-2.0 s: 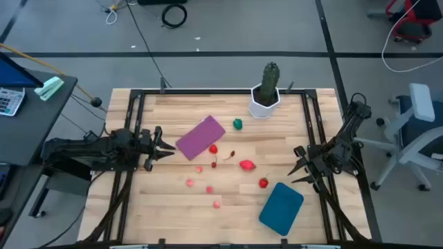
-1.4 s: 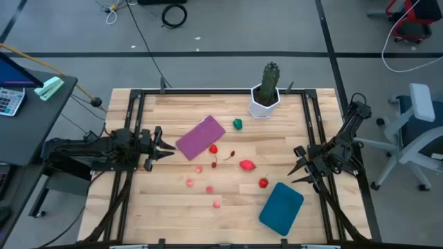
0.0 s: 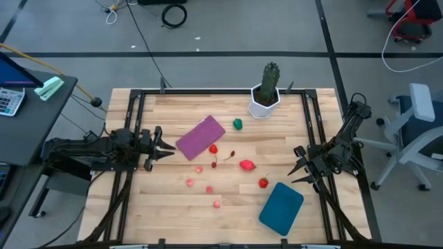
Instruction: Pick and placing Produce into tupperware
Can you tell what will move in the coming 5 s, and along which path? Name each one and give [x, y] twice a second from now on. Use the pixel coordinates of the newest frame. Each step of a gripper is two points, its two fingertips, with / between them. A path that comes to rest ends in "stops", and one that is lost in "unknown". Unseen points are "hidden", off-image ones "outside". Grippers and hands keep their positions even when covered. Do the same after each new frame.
small pink fruit: [190, 183] [190, 183] [190, 183] [190, 183] [190, 183] [190, 183] [190, 183] [190, 183] [190, 183] [198, 187] [224, 198]
robot's left gripper: [176, 149]/[175, 154] [175, 148]/[174, 153] [175, 149]/[174, 153] [171, 143]/[170, 147] [177, 162]/[177, 166] [183, 179]/[182, 183] [186, 183]/[185, 187] [188, 179]/[186, 187] [190, 180]/[188, 187] [194, 184]/[193, 185] [229, 193]/[228, 193]
robot's right gripper: [292, 183]/[288, 176] [291, 182]/[287, 175] [289, 177]/[286, 169] [285, 155]/[285, 148] [290, 149]/[289, 142] [271, 149]/[272, 141] [254, 146]/[256, 138] [253, 138]/[255, 130] stops

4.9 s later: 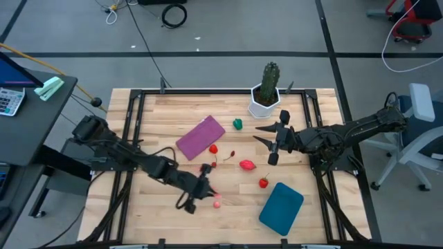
small pink fruit: [217, 196] [252, 206] [267, 212] [266, 213] [266, 210] stops
large pink oval fruit: [247, 165] [247, 165] [247, 165] [247, 165] [247, 165] [247, 165] [247, 165] [247, 165] [247, 165] [247, 163] [257, 173]
robot's left gripper: [219, 194]/[219, 194] [261, 205]/[260, 206] [266, 210]/[265, 211] [267, 212]/[264, 216] [269, 189]/[265, 196] [217, 142]/[217, 148] [191, 105]/[192, 109] [180, 94]/[183, 104] [179, 88]/[182, 99] stops
robot's right gripper: [253, 136]/[255, 128] [253, 136]/[255, 128] [253, 137]/[255, 129] [253, 137]/[255, 129] [254, 138]/[256, 130] [258, 142]/[260, 134] [254, 163]/[256, 151] [247, 171]/[248, 159] [244, 170]/[246, 158] [244, 169]/[246, 160] [250, 177]/[251, 168]

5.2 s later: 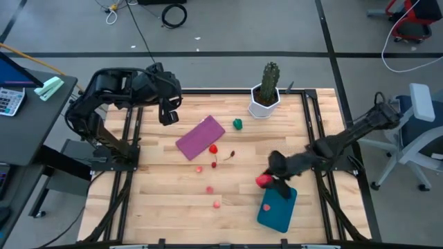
large pink oval fruit: [264, 180] [272, 199] [271, 203] stops
robot's right gripper: [261, 189]/[261, 180] [270, 208]/[270, 197] [268, 208]/[270, 197] [267, 205]/[270, 193] [268, 189]/[267, 176] [264, 177]/[263, 165] [267, 176]/[265, 165] [268, 180]/[266, 171] [266, 178]/[265, 169] [267, 179]/[266, 173] [267, 178]/[267, 174]

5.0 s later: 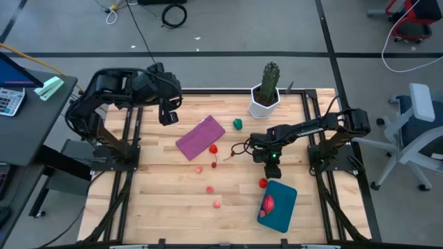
red tomato with stem: [263, 183] [262, 184] [262, 184] [278, 196] hidden hidden [282, 195] stops
robot's left gripper: [179, 88]/[182, 99] [179, 88]/[182, 99] [179, 88]/[182, 99] [179, 89]/[182, 99] [179, 89]/[182, 99] [179, 89]/[182, 98] [185, 104]/[186, 114] [180, 117]/[180, 126] [178, 111]/[176, 120] [175, 106]/[175, 114] [176, 106]/[175, 114]
robot's right gripper: [267, 178]/[267, 174] [267, 177]/[267, 176] [262, 178]/[262, 178] [286, 198]/[286, 198] [287, 201]/[287, 201] [281, 198]/[282, 193] [260, 172]/[261, 166] [240, 146]/[244, 136] [233, 128]/[242, 123] stops

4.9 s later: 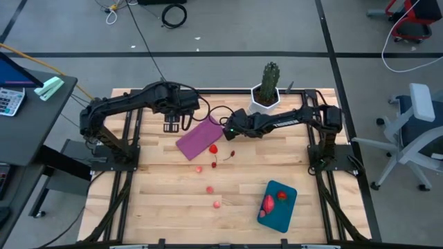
robot's left gripper: [175, 106]/[175, 114] [176, 106]/[176, 114] [176, 106]/[176, 114] [176, 106]/[176, 114] [177, 106]/[176, 114] [180, 105]/[180, 113] [181, 104]/[181, 112] [182, 104]/[182, 112] [182, 104]/[182, 112] [182, 104]/[183, 112] [190, 112]/[191, 121]
robot's right gripper: [233, 126]/[243, 121] [233, 125]/[243, 121] [233, 127]/[241, 123] [230, 133]/[235, 130] [246, 166]/[250, 162] [269, 208]/[273, 204] [282, 215]/[286, 210] [277, 209]/[282, 202] [273, 197]/[278, 190] [271, 196]/[276, 188] [256, 191]/[261, 183]

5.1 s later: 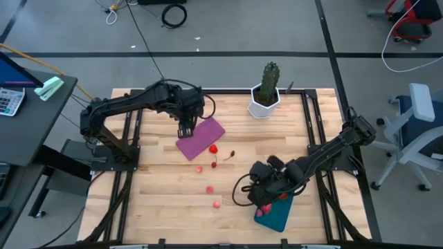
red strawberry: [213, 149] [213, 149] [213, 149] [213, 149] [213, 149] [213, 149] [213, 149] [217, 145] [234, 170] [249, 187] [264, 200]
robot's left gripper: [191, 116]/[192, 124] [203, 133]/[202, 141] [205, 137]/[203, 144] [207, 138]/[205, 146] [206, 140]/[204, 147] [206, 141]/[205, 149] [206, 143]/[205, 149] [210, 142]/[210, 142] [230, 163]/[230, 163] [253, 187]/[253, 187] [269, 200]/[269, 200]
robot's right gripper: [250, 183]/[255, 175] [241, 156]/[247, 148] [241, 152]/[247, 144] [241, 150]/[247, 143] [241, 150]/[247, 143] [240, 150]/[246, 143] [240, 150]/[246, 143] [241, 148]/[247, 141] [260, 134]/[267, 127] [267, 128]/[274, 122] [265, 131]/[272, 125]

